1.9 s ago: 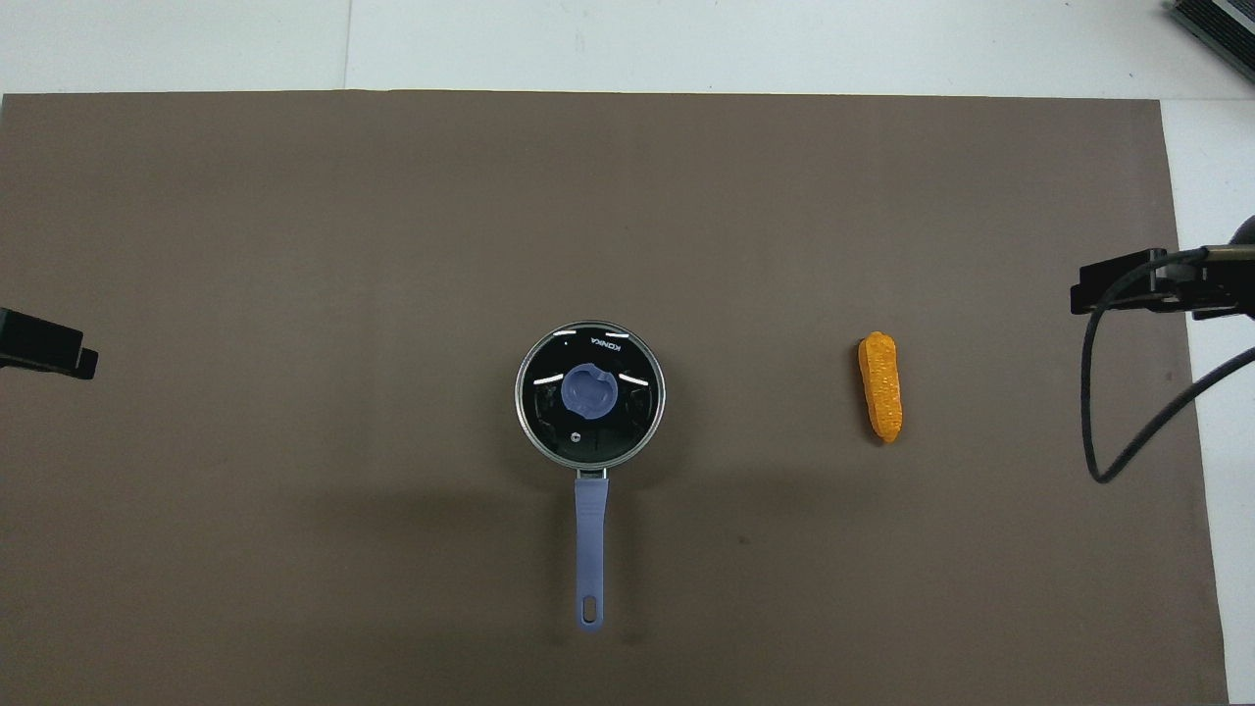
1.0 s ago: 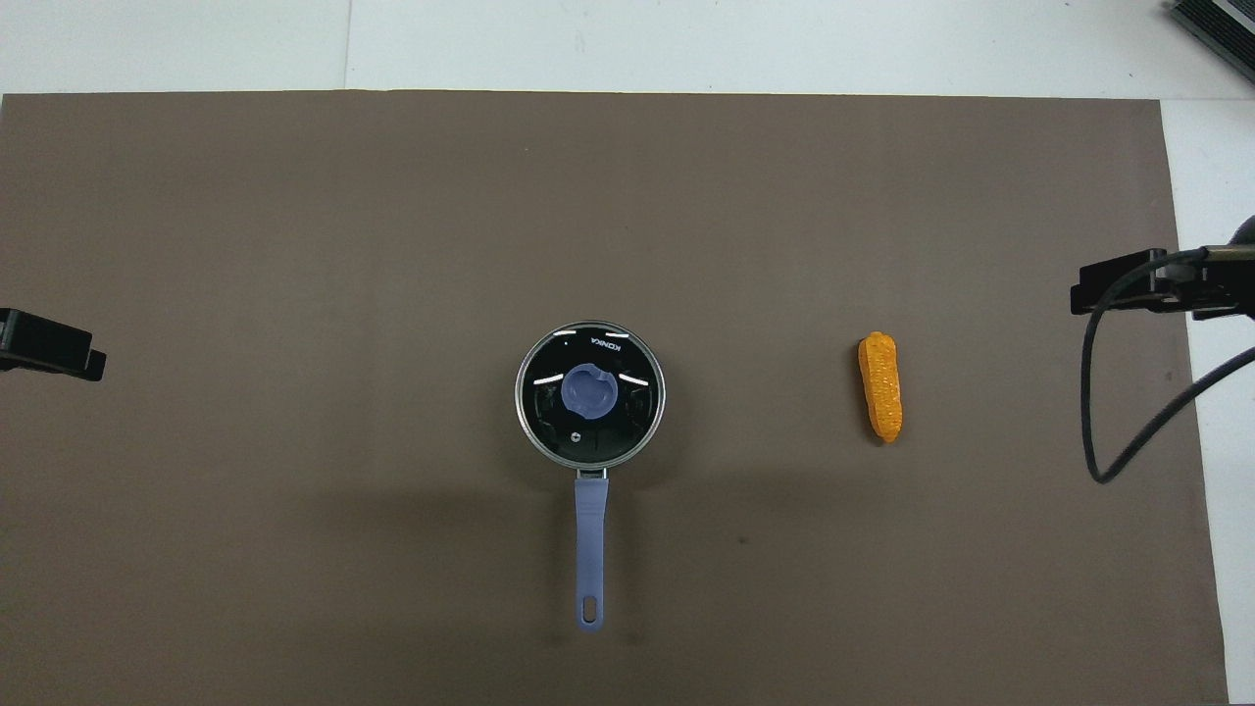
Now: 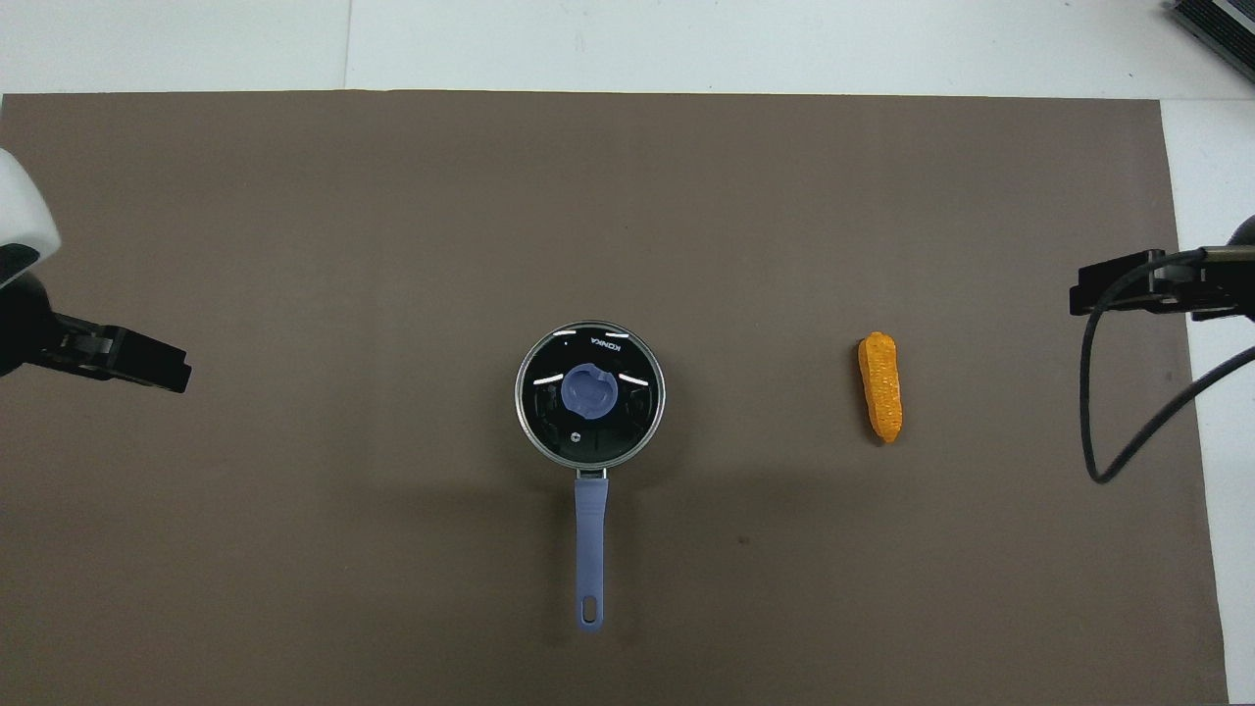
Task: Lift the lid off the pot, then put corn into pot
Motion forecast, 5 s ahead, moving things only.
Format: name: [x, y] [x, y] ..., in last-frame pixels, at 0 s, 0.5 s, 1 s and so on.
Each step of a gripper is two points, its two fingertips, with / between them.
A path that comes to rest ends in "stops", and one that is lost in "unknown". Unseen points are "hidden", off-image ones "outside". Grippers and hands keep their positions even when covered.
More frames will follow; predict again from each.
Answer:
glass lid with blue knob: [590, 394] [590, 394] [590, 394] [590, 394] [590, 394] [590, 394] [589, 394] [581, 380] [537, 348] [421, 309] [280, 295]
robot's left gripper: [172, 376]/[62, 358] [311, 377]/[216, 347] [405, 379]/[319, 350] [525, 380]/[444, 364] [614, 382]/[533, 380] [622, 380]/[544, 379] [616, 385]/[548, 384] [602, 371]/[566, 371] [552, 330]/[514, 333] [435, 294]/[397, 293] [292, 275]/[254, 269]
robot's right gripper: [1195, 305]/[1080, 300] [1195, 305]/[1079, 300] [1195, 305]/[1079, 300] [1195, 305]/[1079, 300] [1195, 305]/[1079, 300] [1195, 301]/[1079, 296] [1142, 292]/[1037, 288] [1054, 313]/[965, 310] [983, 323]/[908, 326] [924, 345]/[855, 353] [902, 362]/[851, 368]

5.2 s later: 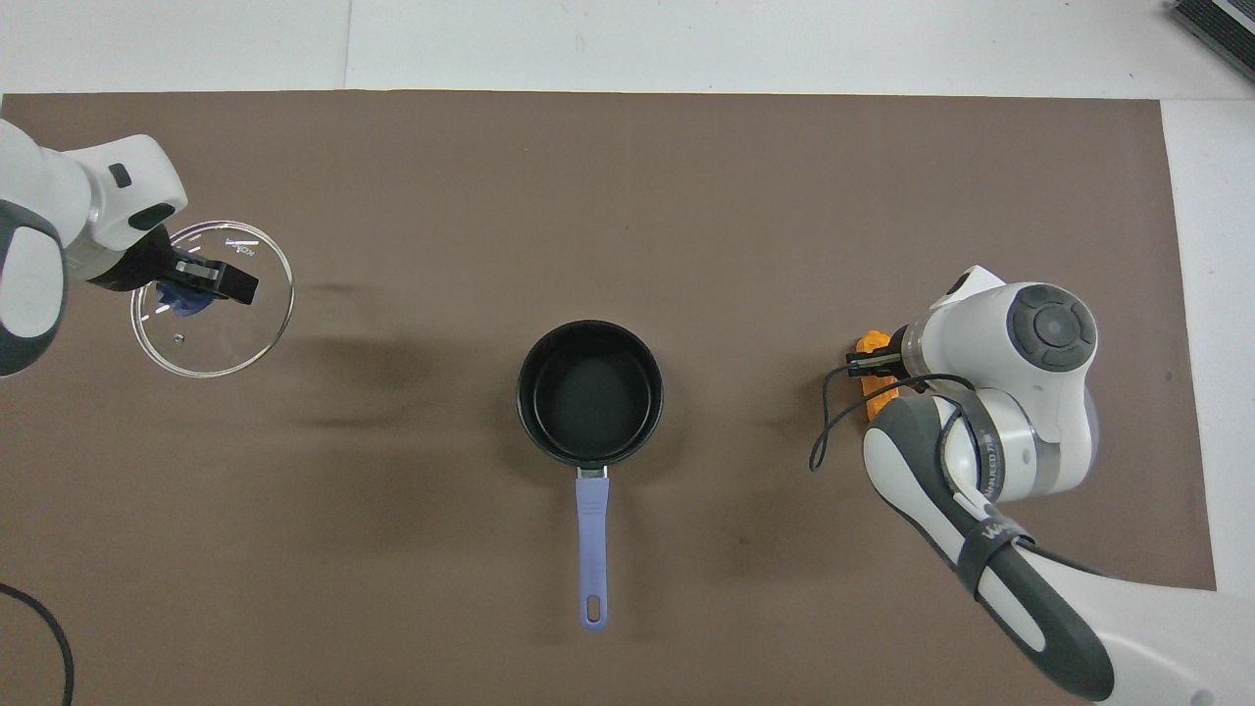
glass lid with blue knob: [212, 298] [165, 341] [204, 374] [220, 384] stops
yellow corn cob: [881, 386] [873, 371] [786, 373] [677, 396] [609, 411] [589, 406] [587, 401] stops
robot's left gripper: [233, 288]/[196, 281] [178, 333]/[142, 326] [222, 373]/[189, 367] [231, 359]/[161, 347] [216, 303]/[137, 296] [184, 290]/[91, 288] [123, 316]/[18, 316] [129, 344]/[22, 343] [115, 343]/[5, 342] [102, 343]/outside [100, 343]/outside
robot's right gripper: [888, 363]/[861, 366] [880, 346]/[852, 351] [797, 341]/[765, 344] [683, 375]/[648, 376] [627, 387]/[595, 387] [601, 382]/[570, 383] [601, 370]/[570, 370] [605, 376]/[575, 376] [616, 375]/[566, 375] [615, 377]/[556, 376] [618, 360]/[541, 355]

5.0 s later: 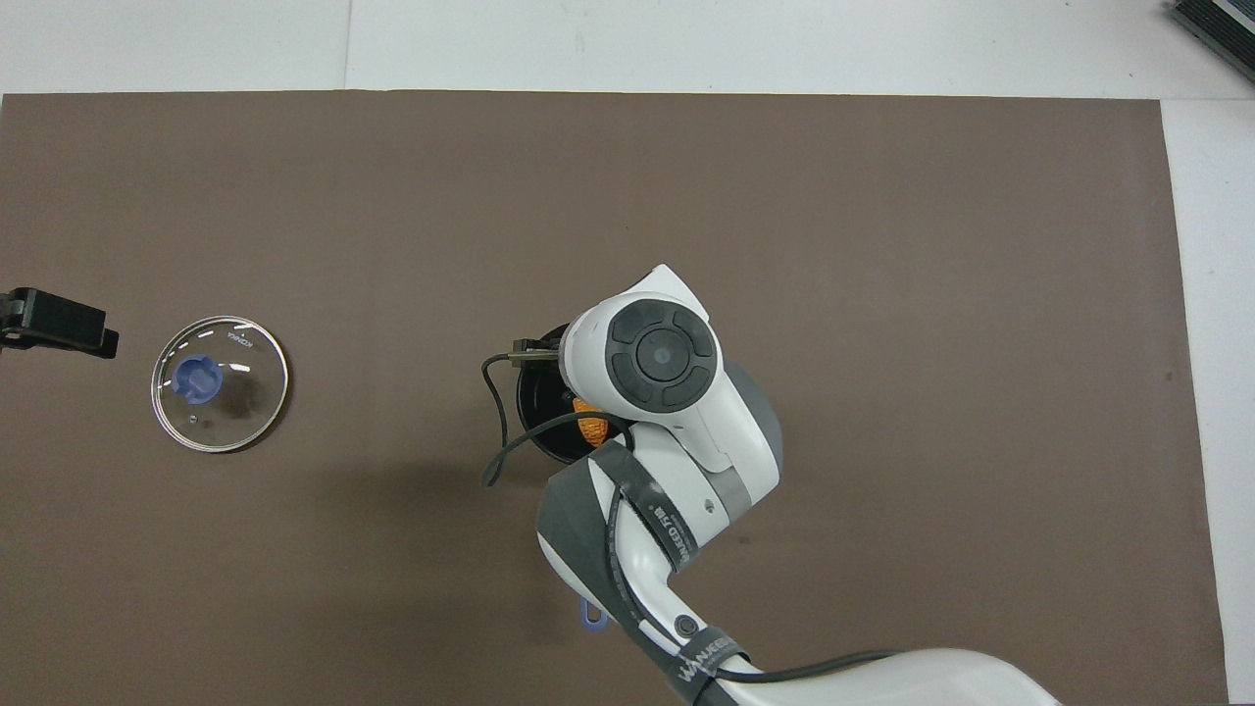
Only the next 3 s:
robot's right gripper: [620, 359]/[543, 354] [737, 318]/[651, 303] [935, 291]/[840, 277] [1076, 317]/[970, 313] [1133, 320]/[1023, 313] [1145, 309]/[1036, 310] [1158, 304]/[1049, 309]

